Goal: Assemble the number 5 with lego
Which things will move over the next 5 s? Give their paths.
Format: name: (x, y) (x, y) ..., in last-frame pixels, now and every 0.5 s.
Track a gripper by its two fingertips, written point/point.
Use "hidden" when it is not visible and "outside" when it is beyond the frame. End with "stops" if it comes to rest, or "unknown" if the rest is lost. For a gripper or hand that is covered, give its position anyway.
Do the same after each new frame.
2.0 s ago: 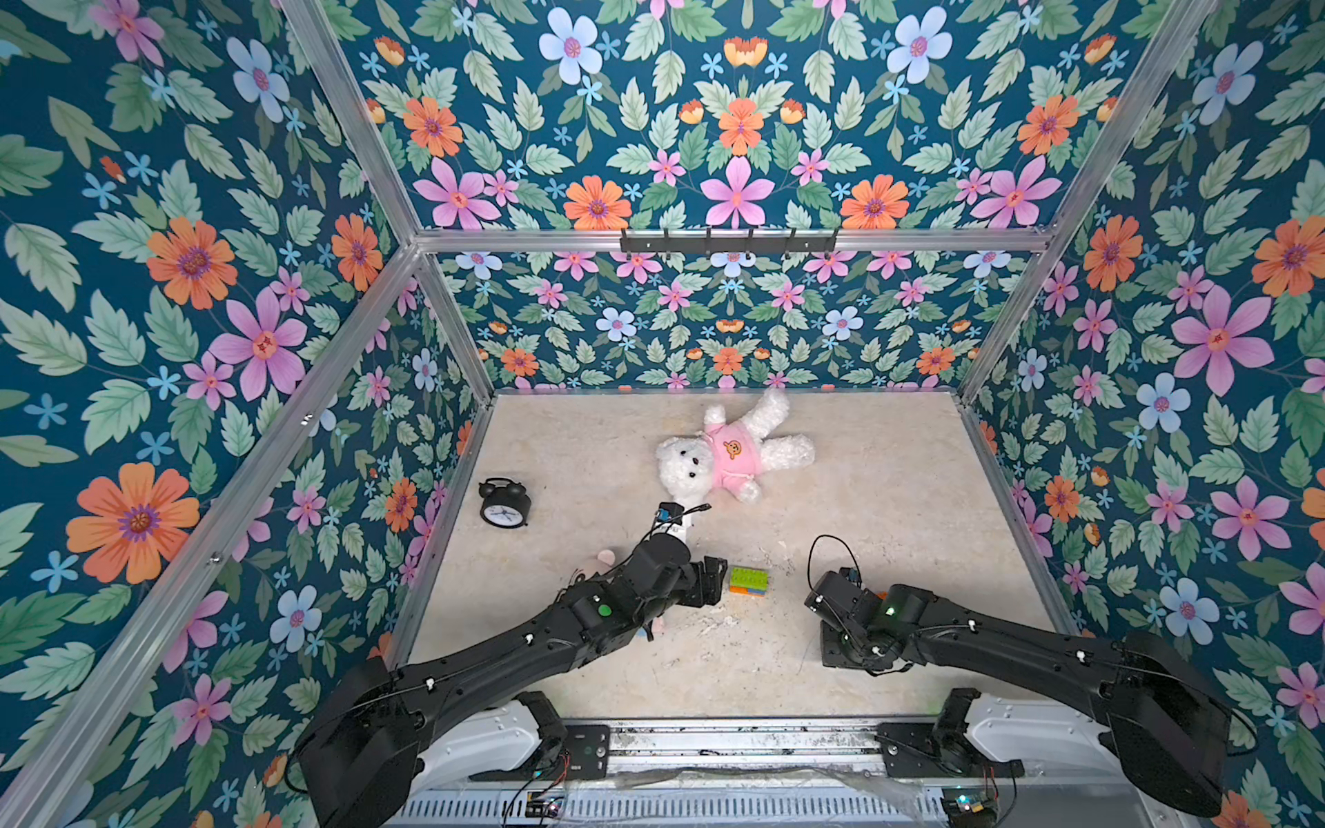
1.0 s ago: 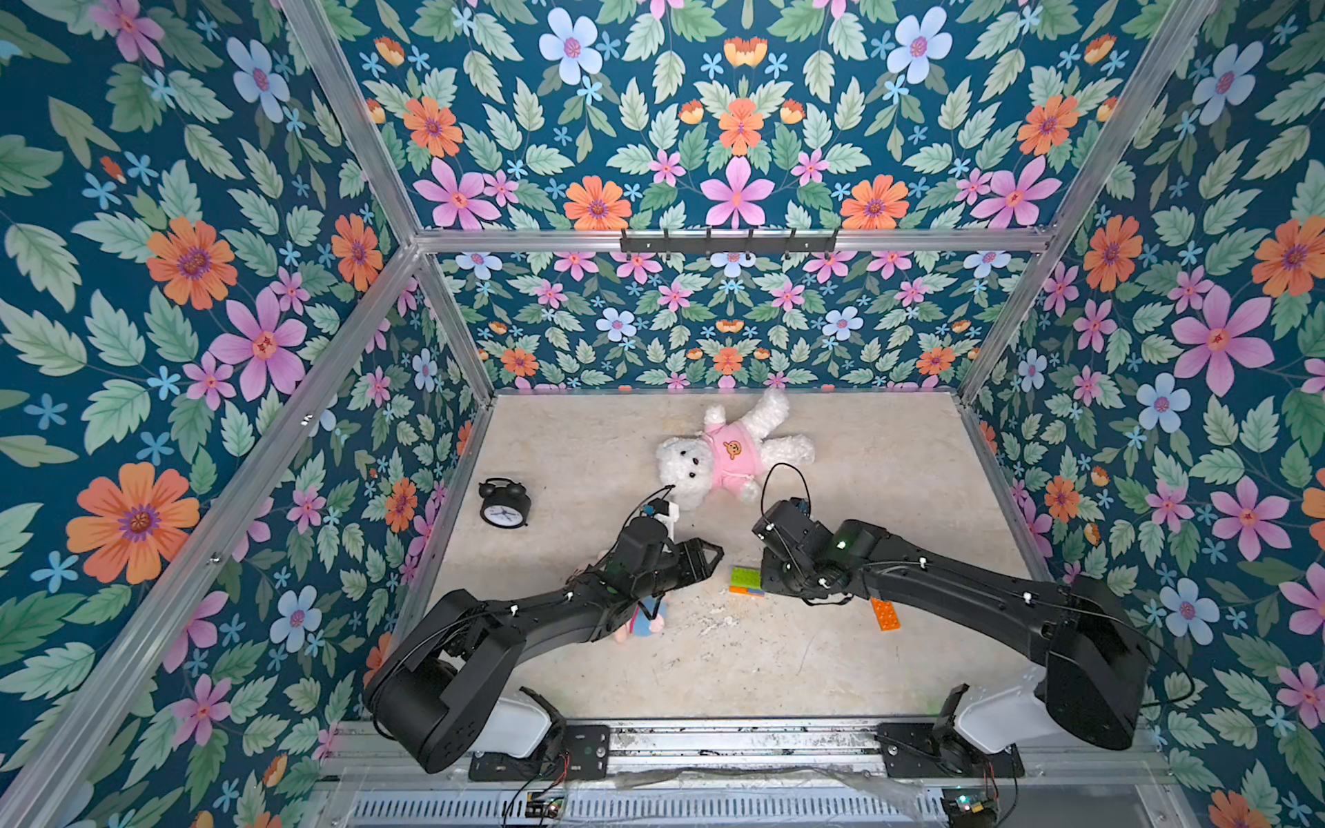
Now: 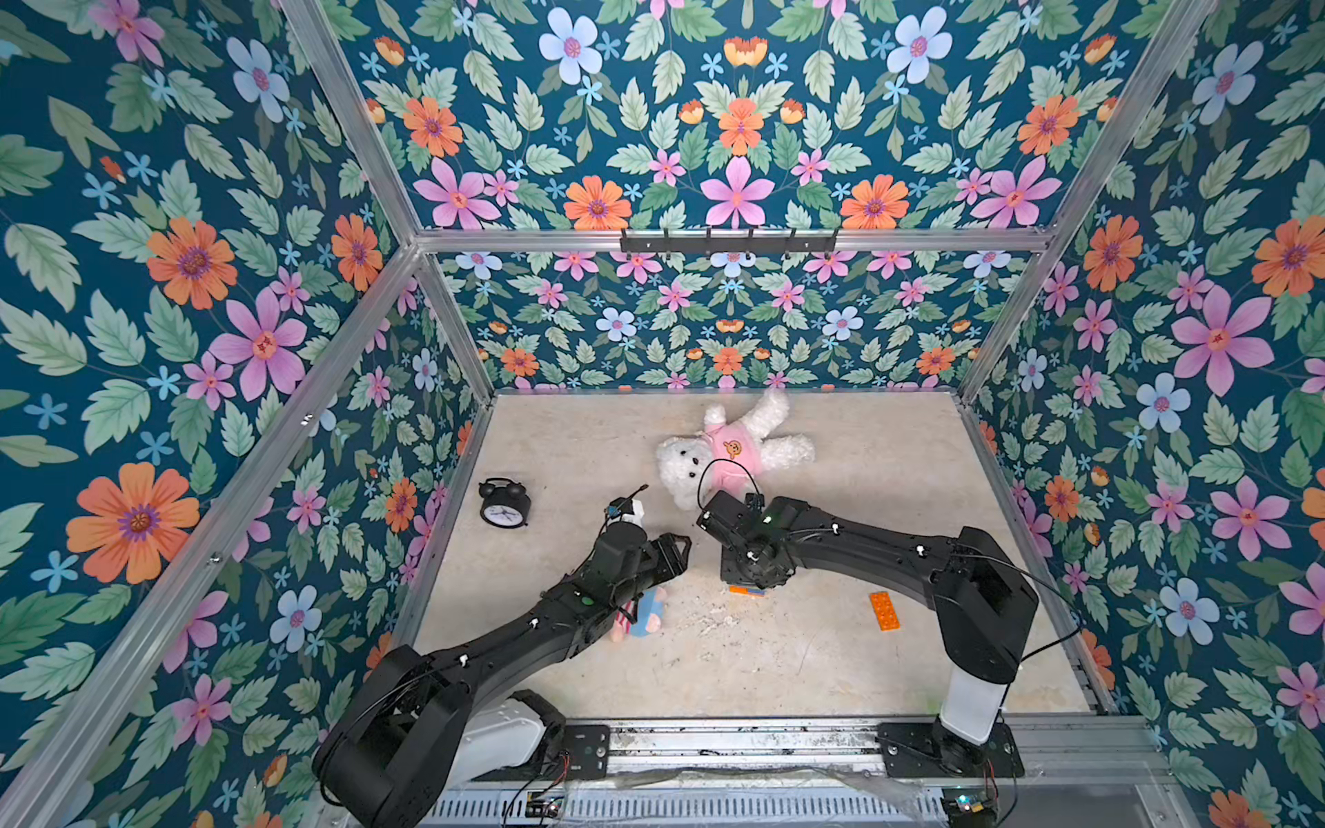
left gripper: (689, 540)/(683, 565) (692, 542)/(685, 565) (696, 542)/(689, 565) (717, 549)/(707, 570) (734, 559)/(720, 578) (741, 564)/(728, 581) stops
right gripper: (729, 580)/(733, 563) (727, 580)/(733, 563) (727, 580)/(733, 563) (761, 578)/(762, 558) (765, 579)/(759, 562) stops

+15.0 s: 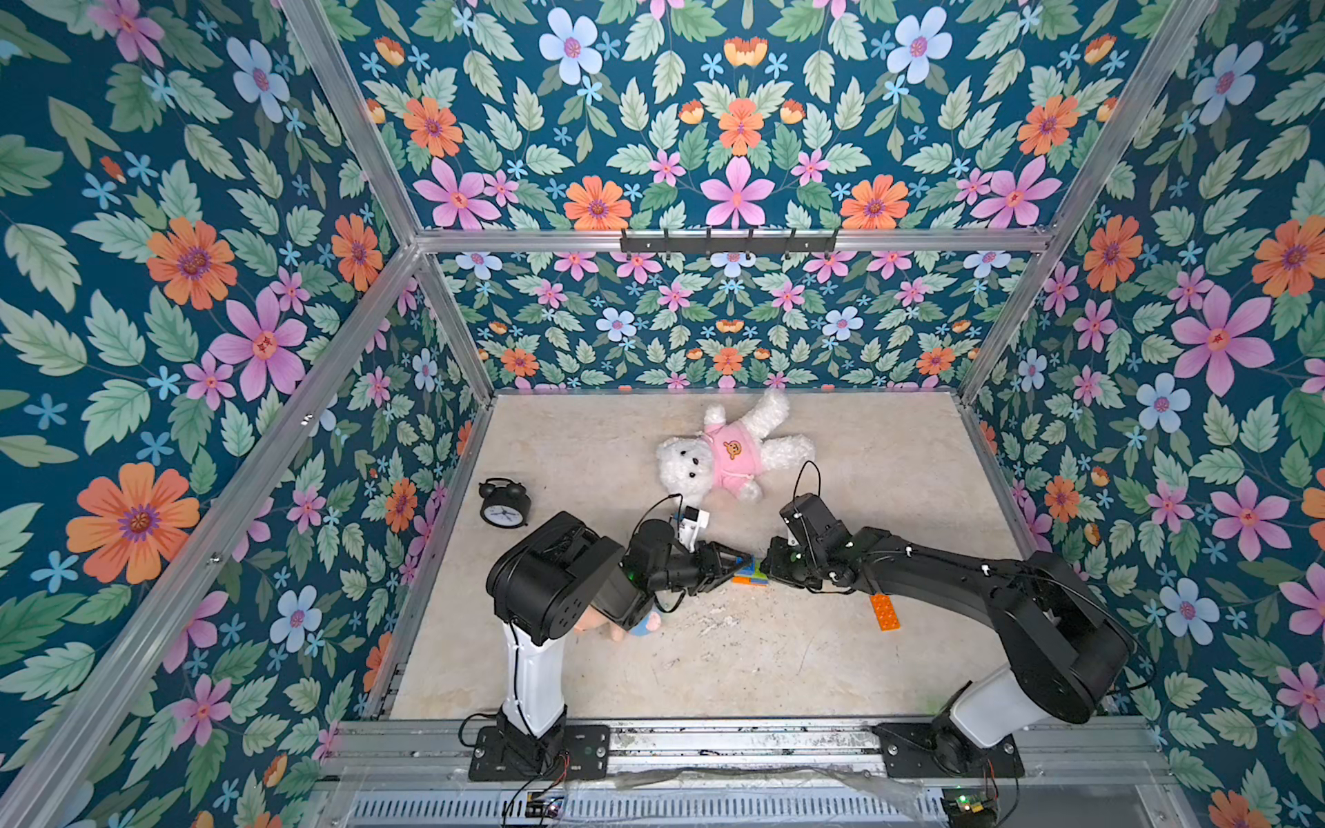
orange lego brick: (884, 611) (884, 611) (884, 611) (884, 611) (884, 611) (884, 611) (884, 611) (878, 611) (878, 611) hidden (778, 544)
left gripper: (752, 557)/(731, 575) (752, 557)/(731, 575) (750, 555)/(729, 575) (748, 551)/(727, 570) (744, 541)/(727, 561) (751, 536)/(732, 563) (752, 534)/(733, 563) (749, 536)/(731, 565) (746, 536)/(729, 565) (742, 533)/(727, 564) (735, 530)/(717, 556)
right gripper: (764, 578)/(760, 563) (764, 578)/(760, 563) (764, 578)/(758, 563) (766, 579)/(759, 565) (812, 573)/(806, 554) (874, 596)/(860, 579) (886, 619)/(861, 598) (884, 619)/(859, 607) (884, 617)/(862, 608) (855, 598)/(838, 591) (795, 569)/(790, 551)

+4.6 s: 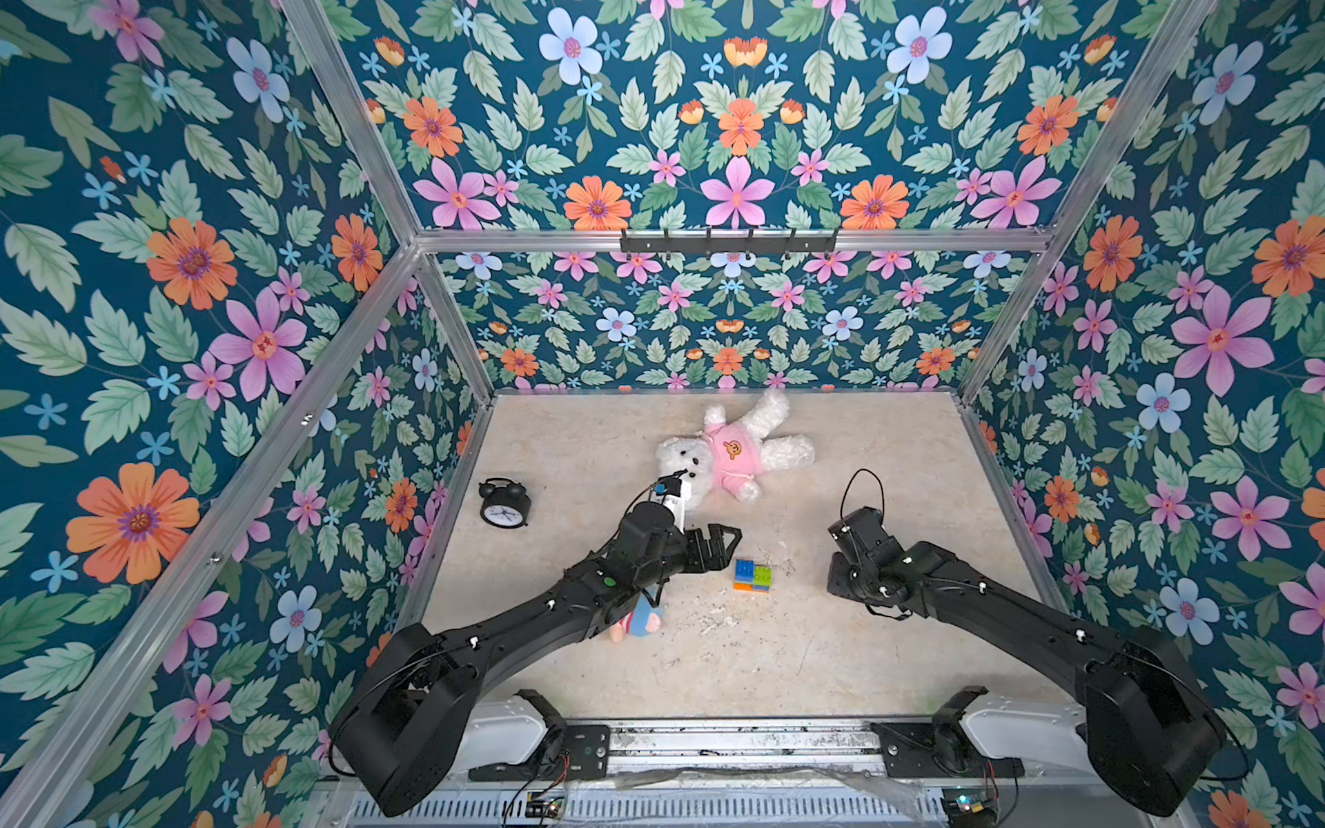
orange lego brick: hidden (778, 544) (758, 549) (752, 553) (741, 549) (735, 532) (734, 527) (735, 531) (735, 532) (735, 534) (750, 555)
left gripper: (741, 532)/(727, 563) (733, 530)/(714, 555) (747, 528)/(725, 551) (754, 538)/(737, 553) (747, 538)/(734, 556) (732, 522)/(722, 538) (726, 516)/(716, 532) (726, 519)/(716, 535) (725, 521)/(715, 537) (725, 524)/(714, 538) (730, 539)/(718, 557)
right gripper: (847, 592)/(830, 586) (783, 563)/(781, 542) (762, 565)/(760, 542) (756, 567)/(754, 544) (749, 564)/(754, 543) (772, 556)/(755, 526) (770, 550)/(751, 521) (755, 548)/(745, 524) (746, 546)/(740, 525) (737, 544)/(735, 526) (754, 566)/(752, 546)

